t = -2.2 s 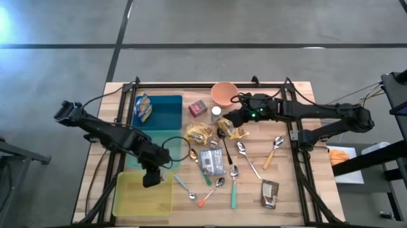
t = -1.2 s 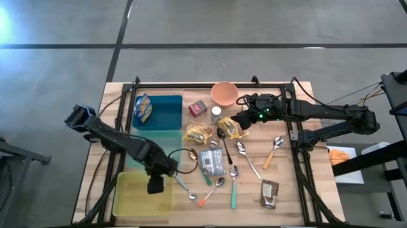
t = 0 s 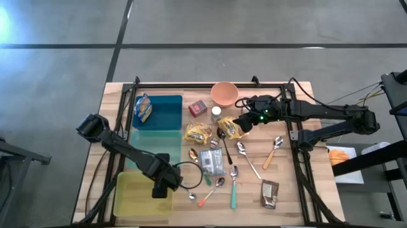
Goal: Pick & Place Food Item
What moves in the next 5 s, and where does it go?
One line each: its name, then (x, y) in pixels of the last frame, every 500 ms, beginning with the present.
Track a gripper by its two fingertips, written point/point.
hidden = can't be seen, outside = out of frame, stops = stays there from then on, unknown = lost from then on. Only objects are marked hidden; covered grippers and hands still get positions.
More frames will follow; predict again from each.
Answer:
robot's left gripper: (165, 174)/(164, 182) (166, 173)/(164, 182) (166, 172)/(164, 185) (166, 169)/(165, 183) (182, 162)/(178, 176) (192, 171)/(186, 183) (191, 173)/(185, 186) (187, 180)/(182, 192) stops
robot's right gripper: (233, 122)/(238, 118) (233, 122)/(238, 118) (233, 122)/(238, 118) (233, 124)/(238, 120) (233, 124)/(238, 120) (233, 124)/(238, 120) (233, 125)/(238, 120) (244, 126)/(250, 122) stops

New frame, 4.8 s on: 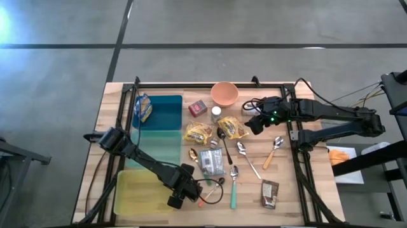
robot's left gripper: (186, 184)/(183, 192) (187, 182)/(185, 187) (187, 184)/(187, 184) (187, 184)/(187, 184) (190, 184)/(189, 186) (194, 184)/(192, 190) (194, 184)/(192, 188) (195, 185)/(195, 185) (194, 184)/(194, 184) (195, 182)/(195, 182) (195, 179)/(195, 179)

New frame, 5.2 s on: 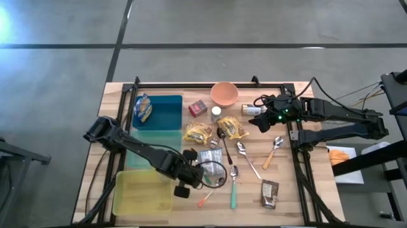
spoon with light blue handle: hidden hidden hidden (155, 156) (158, 158) (164, 162) stops
robot's left gripper: (194, 174)/(194, 174) (187, 162)/(187, 162) (175, 152)/(175, 152) (161, 151)/(161, 151) (165, 156)/(165, 156) (167, 161)/(167, 161) (168, 163)/(168, 163) (169, 162)/(169, 162) (169, 162)/(169, 162) (169, 161)/(169, 163) (169, 158)/(169, 164)

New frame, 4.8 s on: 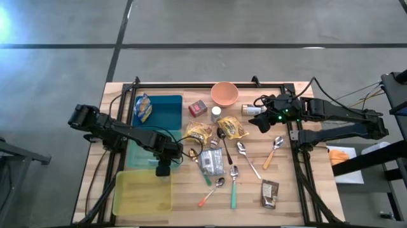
silver and blue snack bag: (212, 161) (212, 161) (212, 161) (212, 161) (212, 161) (212, 161) (212, 161) (212, 160) (212, 160) (212, 161) (209, 151)
robot's left gripper: (169, 160)/(169, 164) (169, 154)/(169, 161) (180, 148)/(182, 154) (195, 153)/(197, 160) (204, 166)/(204, 173) (204, 173)/(202, 180) (205, 168)/(203, 177) (203, 162)/(202, 170) (202, 162)/(202, 165) (202, 163)/(202, 163) (206, 157)/(206, 157)

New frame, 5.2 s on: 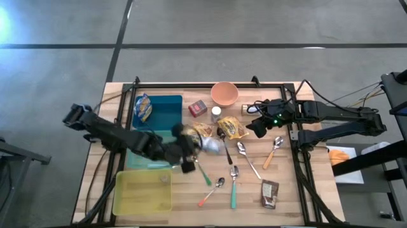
silver and blue snack bag: (208, 144) (181, 113) (171, 111) (161, 108) (152, 107) (149, 111) (150, 112) (150, 112) (153, 114) (155, 115) (162, 117)
robot's left gripper: (200, 142)/(200, 142) (175, 116)/(175, 116) (160, 104)/(160, 104) (151, 108)/(151, 108) (147, 112)/(147, 112) (143, 115)/(143, 115) (142, 115)/(142, 115) (142, 114)/(143, 114) (137, 111)/(143, 111) (132, 106)/(139, 106) (147, 93)/(152, 93)

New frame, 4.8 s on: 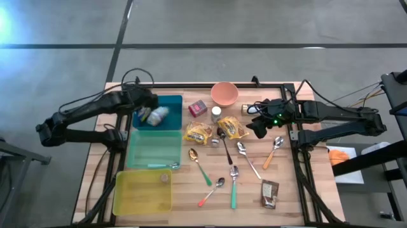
silver and blue snack bag: (157, 116) (162, 118) (162, 118) (162, 118) (160, 117) (159, 117) (162, 113) (167, 109) (172, 106) stops
robot's left gripper: (141, 98)/(147, 98) (163, 102)/(164, 102) (173, 115)/(174, 117) (173, 116)/(176, 124) (172, 117)/(172, 123) (170, 119)/(170, 120) (168, 113)/(168, 113) (145, 104)/(145, 104) (156, 102)/(156, 102) (150, 115)/(150, 115) (166, 113)/(169, 115)

